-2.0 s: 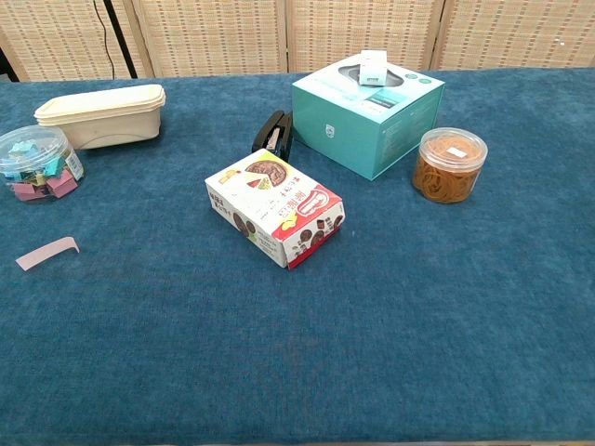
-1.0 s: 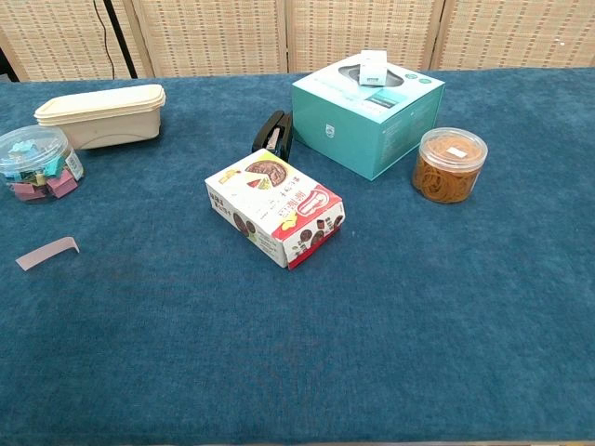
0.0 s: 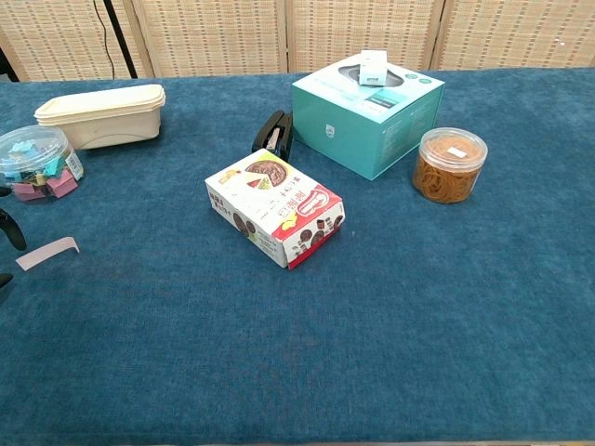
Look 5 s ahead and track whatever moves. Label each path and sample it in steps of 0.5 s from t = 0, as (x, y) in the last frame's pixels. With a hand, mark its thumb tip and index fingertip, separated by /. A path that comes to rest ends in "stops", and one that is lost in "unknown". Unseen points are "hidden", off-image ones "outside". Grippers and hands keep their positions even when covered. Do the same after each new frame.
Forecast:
pink sticky note strip: (48, 251) (48, 251) (48, 251) (48, 252) (47, 252) (48, 242) (122, 172) (217, 151) (251, 165) (271, 172) (270, 177)
left robot hand: (10, 277)/(21, 247) (25, 267)/(36, 244) (34, 263)/(43, 245) (36, 263)/(43, 249) (38, 258)/(43, 248) (39, 242)/(45, 235) (113, 168)/(121, 161) (208, 143)/(218, 140) (244, 157)/(253, 153) (263, 164)/(272, 159) (266, 164)/(295, 140)

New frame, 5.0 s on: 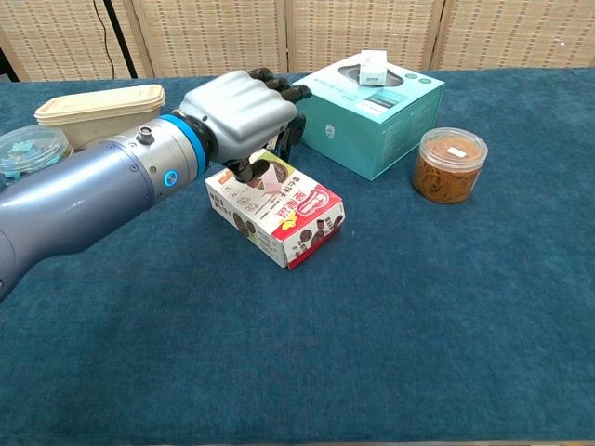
left robot hand: (266, 164)/(295, 140) (174, 124)/(212, 40) (73, 99)/(107, 0) outside outside outside outside outside outside outside outside
right robot hand: outside outside outside (564, 88)/(514, 65) (418, 67)/(361, 119) (307, 65)/(271, 103) (290, 103)/(262, 125) (289, 142)/(268, 155) (293, 162)/(274, 174) (291, 176)/(274, 185) (294, 184)/(277, 194)

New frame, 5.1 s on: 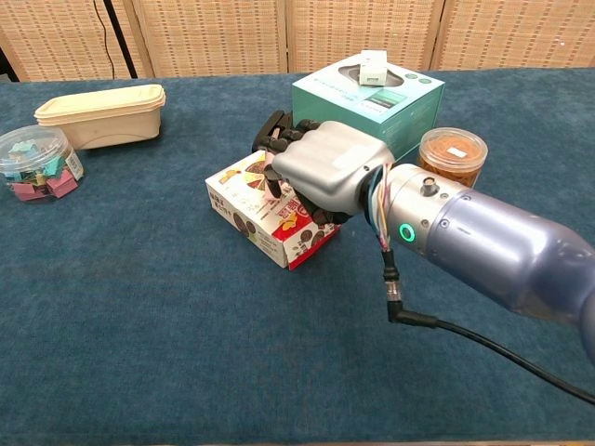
right robot hand: (295, 185)/(277, 195) (292, 188)/(276, 198) (284, 191)/(269, 202) (287, 190)/(272, 200) (295, 185)/(279, 195) (290, 181)/(273, 190) (285, 183)/(270, 193) (287, 188)/(272, 198) (287, 192)/(272, 201) stops

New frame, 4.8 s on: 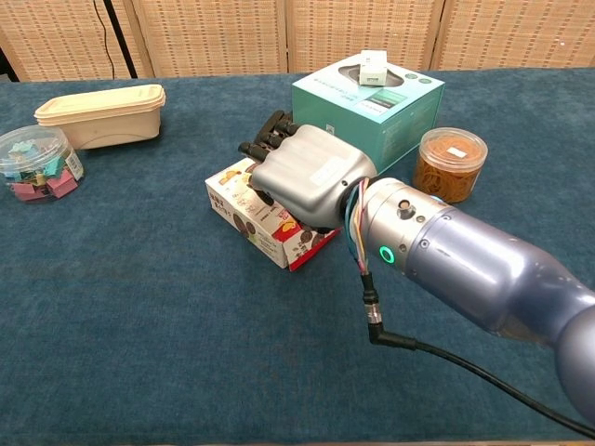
right robot hand: (283, 194)/(271, 203) (281, 190)/(267, 200) (276, 188)/(263, 198) (278, 194)/(266, 204) (284, 190)/(276, 203) (276, 183)/(262, 189) (273, 186)/(254, 186) (272, 190)/(244, 189) (291, 195)/(263, 195) (308, 199)/(278, 199) (304, 205)/(273, 204)

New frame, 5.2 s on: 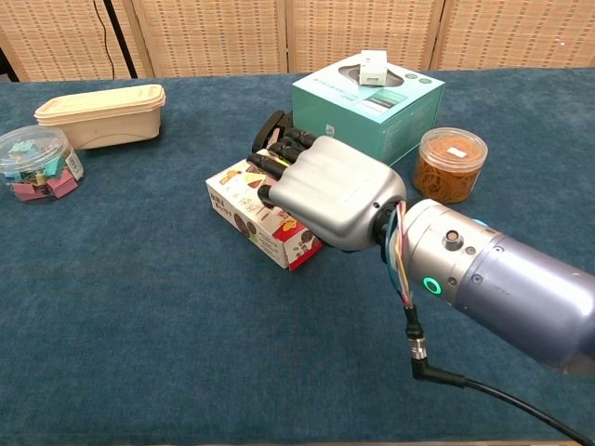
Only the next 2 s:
right robot hand: (302, 208)/(271, 206) (291, 203)/(263, 202) (300, 201)/(274, 202) (349, 154)/(297, 134) (493, 143)/(477, 36)

